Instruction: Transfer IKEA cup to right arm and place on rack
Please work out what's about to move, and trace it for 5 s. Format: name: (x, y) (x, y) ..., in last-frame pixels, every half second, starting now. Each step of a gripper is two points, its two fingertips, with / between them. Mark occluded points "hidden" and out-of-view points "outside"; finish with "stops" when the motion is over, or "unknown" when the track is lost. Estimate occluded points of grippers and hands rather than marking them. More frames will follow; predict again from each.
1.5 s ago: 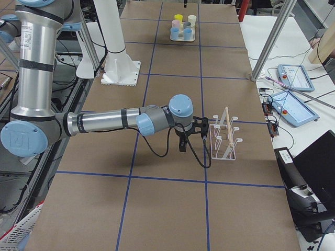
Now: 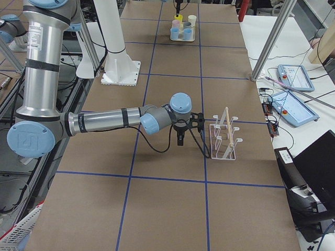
yellow cup: (178, 19) (179, 17) (180, 15) (184, 10) (190, 10) (191, 23) (191, 28) (192, 29) (192, 23) (189, 20) (184, 19)
robot's left gripper: (177, 13)/(177, 17) (177, 16)/(177, 18) (177, 17)/(177, 17) (183, 7)/(183, 7) (190, 3)/(191, 3) (189, 20)/(189, 20) (187, 29)/(187, 29) (188, 30)/(188, 30) (189, 23)/(190, 23) (184, 18)/(184, 18) (178, 17)/(179, 17)
robot's right gripper: (181, 127)/(181, 142) (181, 127)/(181, 142) (184, 124)/(184, 140) (194, 109)/(194, 123) (196, 88)/(195, 101) (192, 68)/(190, 81) (187, 48)/(184, 61) (179, 31)/(177, 45) (177, 22)/(176, 37) (176, 18)/(175, 33) (175, 16)/(174, 30)

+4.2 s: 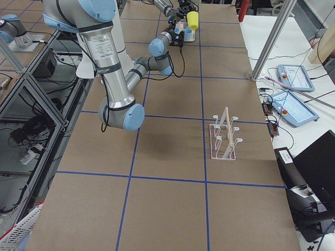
yellow cup: (193, 20) (187, 19) (182, 18) (180, 17) (179, 16) (179, 15) (178, 15) (178, 15) (178, 15) (178, 18) (179, 24)
robot's left gripper: (188, 20)/(188, 20) (181, 18)/(182, 18) (176, 17)/(177, 17) (174, 14)/(175, 14) (173, 14)/(174, 14) (173, 13)/(173, 13) (173, 13)/(173, 13) (172, 13)/(173, 13) (172, 13)/(173, 13) (168, 13)/(176, 12) (165, 14)/(178, 11)
robot's right gripper: (177, 20)/(176, 35) (175, 18)/(175, 32) (175, 15)/(175, 30) (175, 15)/(174, 29) (175, 13)/(174, 27) (175, 13)/(175, 28) (176, 12)/(176, 26) (177, 12)/(176, 26) (177, 13)/(176, 24) (177, 14)/(176, 24) (177, 19)/(177, 29)

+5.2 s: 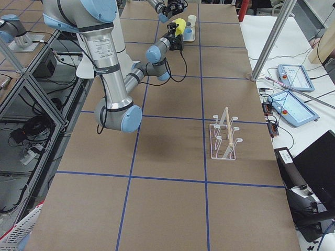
yellow cup: (179, 27) (194, 52) (203, 75) (208, 96) (211, 110) (211, 113) (212, 116) (213, 117) (213, 120) stops
robot's left gripper: (167, 15)/(179, 10) (176, 16)/(186, 8) (184, 16)/(191, 9) (195, 16)/(199, 12) (199, 14)/(202, 12) (198, 12)/(201, 11) (197, 12)/(200, 11) (197, 12)/(200, 11) (197, 12)/(200, 11) (196, 12)/(198, 12) (193, 10)/(194, 13)
robot's right gripper: (178, 25)/(179, 36) (191, 47)/(193, 58) (206, 72)/(209, 81) (212, 92)/(216, 101) (211, 104)/(214, 114) (211, 106)/(214, 116) (212, 107)/(215, 116) (213, 109)/(216, 118) (213, 111)/(216, 120) (212, 110)/(215, 121) (211, 107)/(216, 119)

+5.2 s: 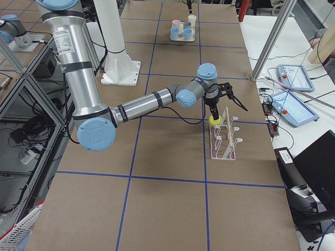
pink cup: (176, 25) (176, 25) (176, 25) (176, 25) (176, 24) (177, 19) (177, 13) (178, 15) (180, 23) (180, 28) (180, 25)
robot's left gripper: (191, 10)/(191, 13) (182, 10)/(182, 14) (179, 12)/(179, 17) (176, 17)/(175, 21) (175, 21)/(175, 23) (173, 21)/(173, 22) (177, 11)/(177, 11) (180, 7)/(180, 7) (183, 18)/(183, 18) (177, 27)/(178, 27) (177, 27)/(177, 27)
robot's right gripper: (211, 106)/(216, 119) (211, 106)/(215, 119) (211, 106)/(215, 118) (208, 102)/(212, 115) (207, 101)/(211, 114) (207, 100)/(211, 114) (208, 99)/(212, 112) (205, 88)/(207, 101) (196, 65)/(196, 80) (189, 50)/(188, 65) (185, 39)/(184, 55)

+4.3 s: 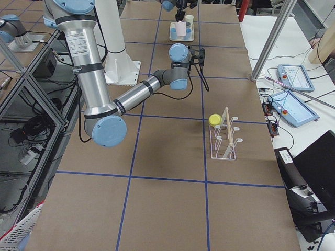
pink cup: (181, 29) (180, 26) (180, 23) (180, 20) (176, 20) (175, 20) (174, 19) (173, 19) (173, 19) (174, 19) (176, 19)
robot's left gripper: (179, 27)/(179, 27) (177, 28)/(177, 28) (178, 25)/(178, 25) (176, 23)/(176, 23) (172, 22)/(173, 21) (170, 22)/(170, 21) (170, 22)/(170, 21) (169, 22)/(169, 22) (168, 22)/(169, 22) (168, 23)/(170, 21) (167, 25)/(176, 17)
robot's right gripper: (191, 55)/(190, 70) (186, 42)/(185, 58) (183, 31)/(182, 47) (179, 23)/(178, 38) (178, 19)/(177, 34) (177, 16)/(176, 31) (177, 16)/(176, 31) (176, 16)/(175, 30) (176, 16)/(175, 30) stops

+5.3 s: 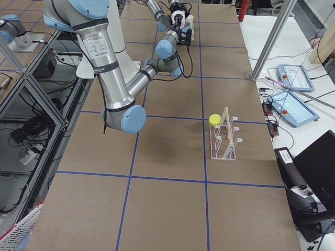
pink cup: (178, 19) (194, 49) (210, 78) (217, 99) (215, 110) (213, 121) (213, 128) (215, 127) (216, 129) stops
robot's left gripper: (176, 24)/(183, 15) (189, 24)/(196, 16) (201, 17)/(207, 10) (205, 12)/(211, 7) (205, 10)/(210, 6) stops
robot's right gripper: (182, 17)/(181, 28) (205, 39)/(205, 51) (217, 71)/(218, 83) (217, 98)/(220, 110) (216, 114)/(219, 126) (215, 117)/(218, 128) (216, 119)/(219, 130) (218, 118)/(221, 128) (219, 120)/(222, 130) stops

